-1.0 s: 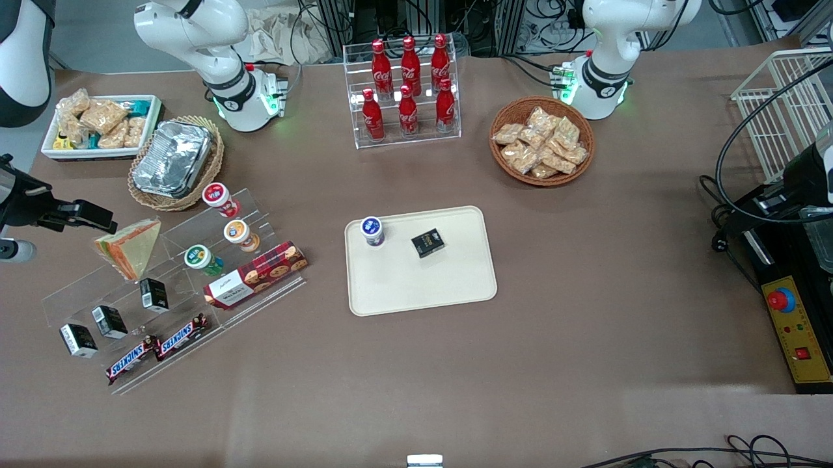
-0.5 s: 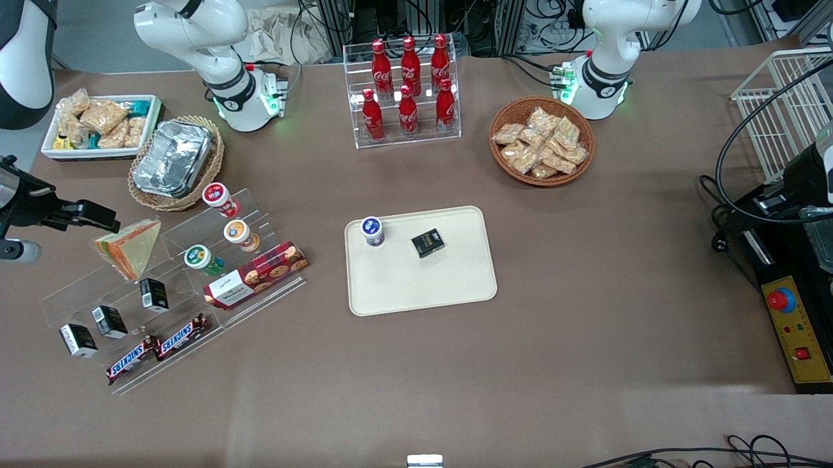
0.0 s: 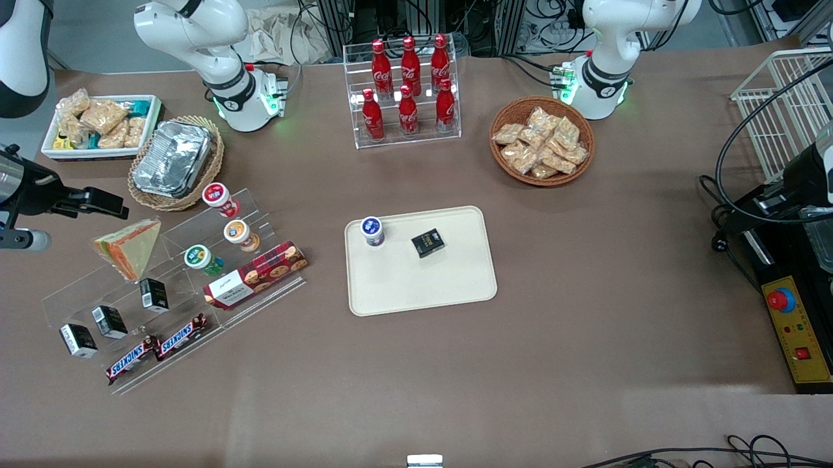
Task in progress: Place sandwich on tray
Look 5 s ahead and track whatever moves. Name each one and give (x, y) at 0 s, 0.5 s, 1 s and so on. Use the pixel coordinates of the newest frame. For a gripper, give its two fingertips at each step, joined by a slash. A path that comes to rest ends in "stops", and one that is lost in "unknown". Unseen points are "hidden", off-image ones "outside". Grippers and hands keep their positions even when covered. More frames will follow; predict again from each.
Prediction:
wrapped triangular sandwich: (130, 247) (130, 247) (130, 247) (130, 247) (130, 247) (134, 248) (140, 245) (165, 244) (210, 252) (309, 246) (392, 268)
gripper: (80, 213)/(126, 215) (52, 224)/(94, 229) (71, 249)/(109, 255) (89, 255)/(127, 259) (102, 256)/(133, 258) (114, 258)/(127, 259) (120, 257)/(128, 257) (136, 249)/(144, 248) (199, 244)/(206, 240) (308, 241)/(313, 235) (390, 267)/(393, 261)

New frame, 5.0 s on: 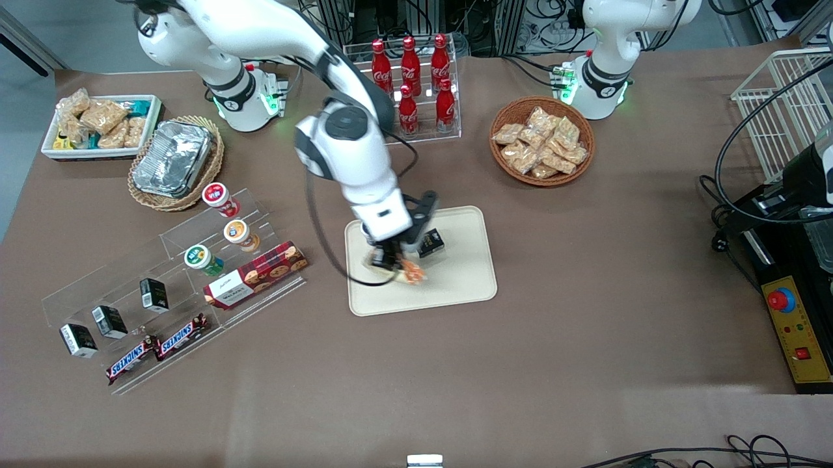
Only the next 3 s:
wrapped triangular sandwich: (400, 270) (425, 280) (416, 291) (410, 293) stops
gripper: (398, 269)/(401, 263) (432, 284)/(432, 278) (429, 288)/(427, 283) (427, 293)/(424, 284) (429, 299)/(433, 269) (397, 283)/(421, 253) (242, 282)/(283, 257)

